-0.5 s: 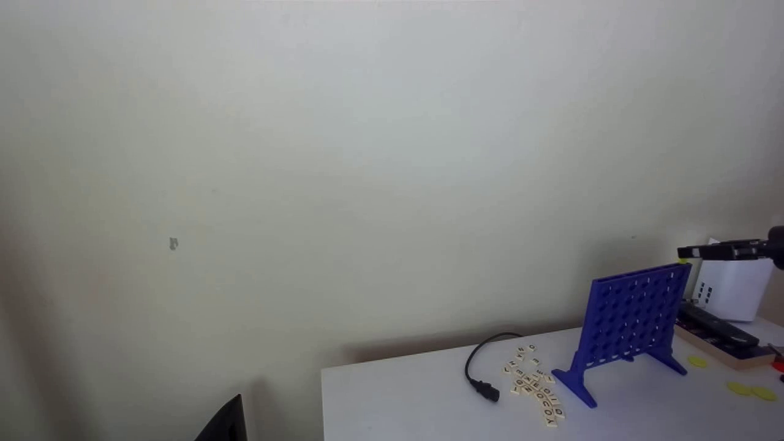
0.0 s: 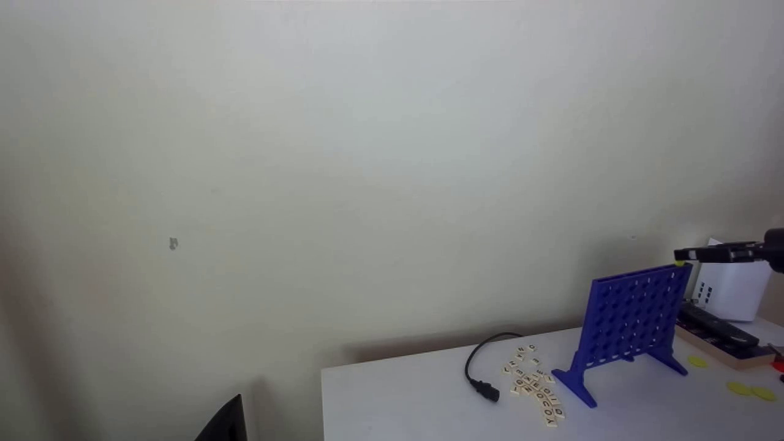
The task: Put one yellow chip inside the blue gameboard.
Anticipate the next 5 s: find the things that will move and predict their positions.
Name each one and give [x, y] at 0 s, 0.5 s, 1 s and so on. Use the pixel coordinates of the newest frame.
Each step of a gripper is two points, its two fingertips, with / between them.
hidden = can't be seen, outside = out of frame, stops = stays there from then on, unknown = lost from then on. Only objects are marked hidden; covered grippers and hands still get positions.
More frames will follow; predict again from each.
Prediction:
yellow chip: [680, 260] [681, 260] [681, 261] [681, 262] [679, 265] [670, 303] [664, 332] [663, 341] stops
gripper: [682, 255]/[675, 257] [682, 257]/[675, 258] [683, 257]/[676, 259] [684, 256]/[677, 259] [681, 260]/[674, 262] [683, 260]/[671, 265] [693, 254]/[673, 259] [717, 233]/[695, 238] [758, 229]/[732, 233] [778, 233]/[752, 239] outside/[761, 254]

